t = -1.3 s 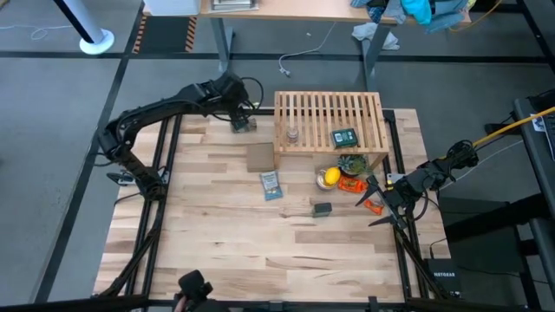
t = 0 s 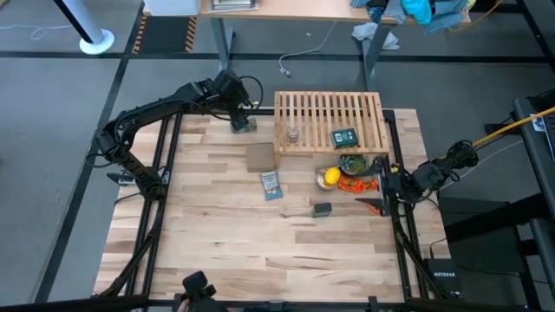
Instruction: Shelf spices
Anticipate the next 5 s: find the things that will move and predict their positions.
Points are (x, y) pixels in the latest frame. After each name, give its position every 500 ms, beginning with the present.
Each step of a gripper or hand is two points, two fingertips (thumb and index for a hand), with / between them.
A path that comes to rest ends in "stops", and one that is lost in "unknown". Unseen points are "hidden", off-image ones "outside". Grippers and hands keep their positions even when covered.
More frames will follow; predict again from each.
green-capped spice bottle: (244, 124) (246, 124) (249, 123) (251, 123) (251, 122) (251, 121) (251, 120) (251, 119) (250, 115) (248, 107) (257, 100)
robot's left gripper: (239, 102)/(243, 109) (239, 111)/(243, 118) (228, 118)/(234, 126) (240, 118)/(245, 127) (248, 115)/(253, 124) (249, 114)/(254, 122) (251, 119)/(256, 127) (255, 122)/(258, 129) (251, 118)/(256, 125) (247, 104)/(253, 112) (258, 93)/(264, 102)

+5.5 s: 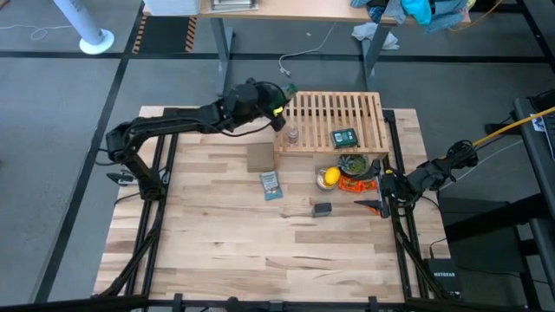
green-capped spice bottle: (282, 96) (294, 98) (300, 98) (294, 97) (289, 102) (290, 104) (299, 108) (305, 110) stops
robot's left gripper: (279, 89)/(286, 98) (294, 87)/(301, 95) (303, 88)/(308, 97) (295, 90)/(299, 98) (289, 96)/(292, 105) (290, 100)/(293, 109) (290, 103)/(293, 114) (289, 102)/(291, 109) (285, 94)/(287, 100) (286, 86)/(286, 86) (288, 84)/(288, 84)
robot's right gripper: (355, 202)/(352, 181) (355, 202)/(351, 182) (355, 202)/(351, 182) (356, 204)/(351, 184) (355, 204)/(351, 183) (355, 204)/(351, 183) (355, 204)/(351, 183) (355, 204)/(351, 183) (355, 179)/(358, 159) (379, 139)/(379, 139) (389, 127)/(389, 127)

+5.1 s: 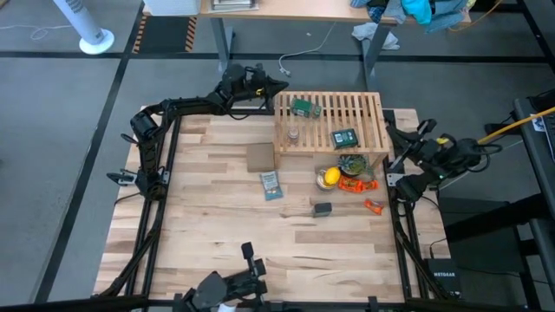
robot's left gripper: (288, 84)/(288, 84) (288, 83)/(288, 83) (290, 87)/(290, 87) (291, 87)/(291, 87) (290, 92)/(290, 92) (287, 101)/(287, 101) (288, 103)/(288, 103) (290, 105)/(290, 105) (289, 110)/(289, 110) stops
robot's right gripper: (387, 128)/(387, 128) (396, 115)/(396, 115) (358, 138)/(358, 138) (335, 105)/(335, 105) (320, 102)/(320, 102) (324, 103)/(324, 103) (325, 108)/(325, 108) (325, 112)/(325, 112) (317, 112)/(317, 111) (315, 103)/(315, 103) (308, 102)/(308, 102)

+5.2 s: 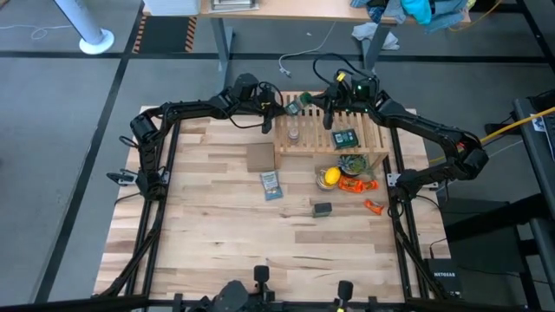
robot's left gripper: (290, 113)/(290, 113) (290, 114)/(290, 114) (287, 112)/(287, 112) (284, 114)/(284, 114) (284, 111)/(284, 111) (282, 107)/(282, 107) (278, 110)/(278, 110) (276, 106)/(276, 106) (279, 108)/(279, 108) (280, 112)/(280, 112) (280, 116)/(280, 116)
robot's right gripper: (306, 102)/(306, 102) (304, 99)/(304, 99) (304, 100)/(304, 100) (304, 101)/(304, 101) (304, 100)/(304, 100) (304, 100)/(304, 100) (304, 99)/(304, 99) (315, 100)/(315, 100) (320, 105)/(320, 105) (320, 108)/(320, 108) (314, 108)/(314, 108)

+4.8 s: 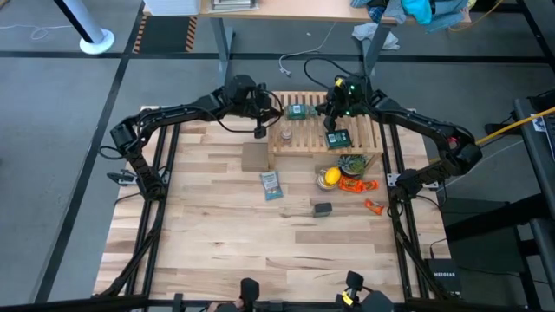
green-capped spice bottle: (301, 112) (300, 112) (298, 110) (296, 109) (292, 109) (289, 109) stops
hand on the left: (238, 309)/(242, 301) (238, 309)/(242, 300) (240, 309)/(244, 300) (241, 309)/(245, 300) (238, 308)/(242, 298) (238, 307)/(241, 297) (237, 306)/(238, 296) (237, 303)/(238, 294) (237, 301)/(238, 293) stops
robot's left gripper: (281, 114)/(281, 114) (281, 116)/(281, 116) (282, 119)/(282, 119) (283, 119)/(283, 119) (280, 115)/(280, 115) (280, 116)/(280, 116) (279, 116)/(279, 116) (278, 115)/(278, 115) (278, 114)/(278, 114) (276, 103)/(276, 103) (277, 98)/(277, 98)
robot's right gripper: (315, 108)/(315, 108) (314, 107)/(314, 107) (309, 106)/(309, 106) (306, 103)/(306, 103) (300, 105)/(300, 105) (294, 104)/(294, 104) (291, 106)/(291, 106) stops

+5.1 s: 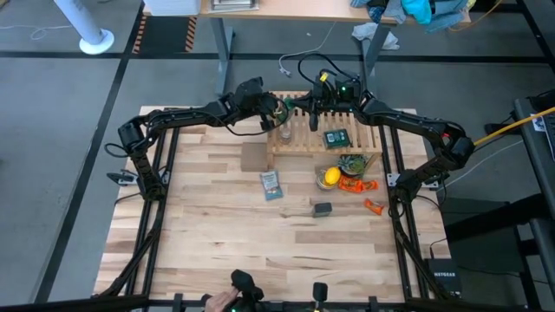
hand on the left: (233, 299)/(237, 289) (233, 300)/(237, 291) (233, 301)/(236, 294) (231, 303)/(233, 296) (218, 307)/(221, 300) outside outside outside outside outside outside
robot's left gripper: (277, 98)/(277, 98) (278, 95)/(278, 95) (278, 94)/(278, 94) (278, 94)/(278, 94) (277, 93)/(277, 93) (250, 89)/(250, 89) (221, 156)/(221, 156) (251, 209)/(251, 209) (268, 210)/(268, 213) (269, 204)/(271, 213) (266, 204)/(268, 213)
robot's right gripper: (290, 105)/(290, 105) (289, 103)/(289, 103) (288, 102)/(288, 102) (287, 102)/(287, 102) (286, 100)/(286, 100) (302, 99)/(302, 99) (342, 140)/(342, 140) (351, 167)/(351, 167) (347, 197)/(345, 193) (342, 203)/(341, 199) (340, 211)/(338, 206)

